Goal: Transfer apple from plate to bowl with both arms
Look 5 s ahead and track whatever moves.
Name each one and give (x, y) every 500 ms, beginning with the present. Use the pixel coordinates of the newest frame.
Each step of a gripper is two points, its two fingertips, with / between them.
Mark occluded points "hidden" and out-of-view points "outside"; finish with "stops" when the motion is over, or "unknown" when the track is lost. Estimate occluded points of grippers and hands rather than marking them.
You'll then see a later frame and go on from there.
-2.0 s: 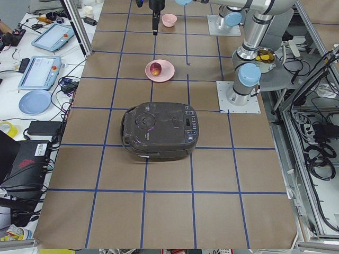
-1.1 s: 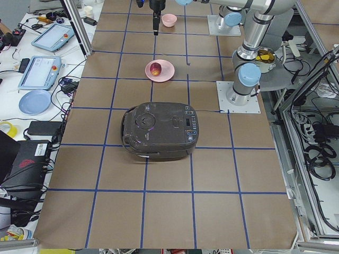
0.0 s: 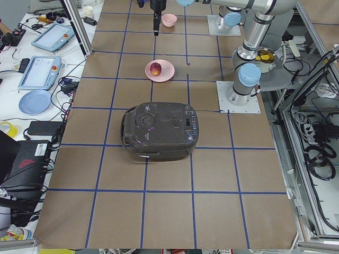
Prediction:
left gripper: (156, 36)/(156, 33) (156, 35)/(157, 32) (157, 35)/(158, 32) (158, 35)/(158, 32) (157, 35)/(158, 32) (157, 41)/(157, 37) (156, 50)/(157, 47) (156, 60)/(156, 56) (155, 64)/(156, 61) (155, 67)/(155, 62) (154, 69)/(155, 64)
right gripper: outside outside outside outside outside outside outside (166, 8)/(166, 6) (167, 11)/(166, 9) (168, 15)/(167, 12) (168, 19)/(167, 16)

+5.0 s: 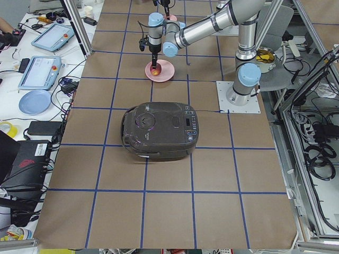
red apple: (156, 69) (156, 69) (156, 68) (155, 67) (155, 66) (157, 59) (160, 50) (162, 42) (165, 38) (167, 37) (168, 37)
pink bowl: (169, 20) (166, 21) (165, 24) (166, 31) (168, 38) stops
left gripper: (154, 69)/(155, 65) (154, 71)/(155, 67) (155, 73)/(155, 68) (155, 71)/(155, 67) (155, 70)/(155, 65) (157, 63)/(157, 59) (161, 54)/(159, 50) (164, 45)/(161, 42) (167, 42)/(164, 39) (169, 41)/(166, 38) (170, 39)/(167, 36)
right gripper: (168, 20)/(167, 16) (166, 21)/(165, 18) (164, 23)/(163, 21) (165, 29)/(164, 27) (166, 36)/(165, 34) outside outside outside outside outside outside

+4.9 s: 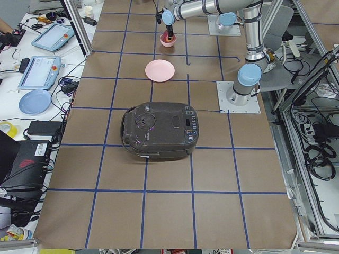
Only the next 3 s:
left gripper: (171, 40)/(167, 36) (170, 39)/(167, 35) (168, 38)/(167, 34) (166, 39)/(164, 36) (160, 44)/(160, 41) (157, 44)/(157, 40) (155, 42)/(155, 39)

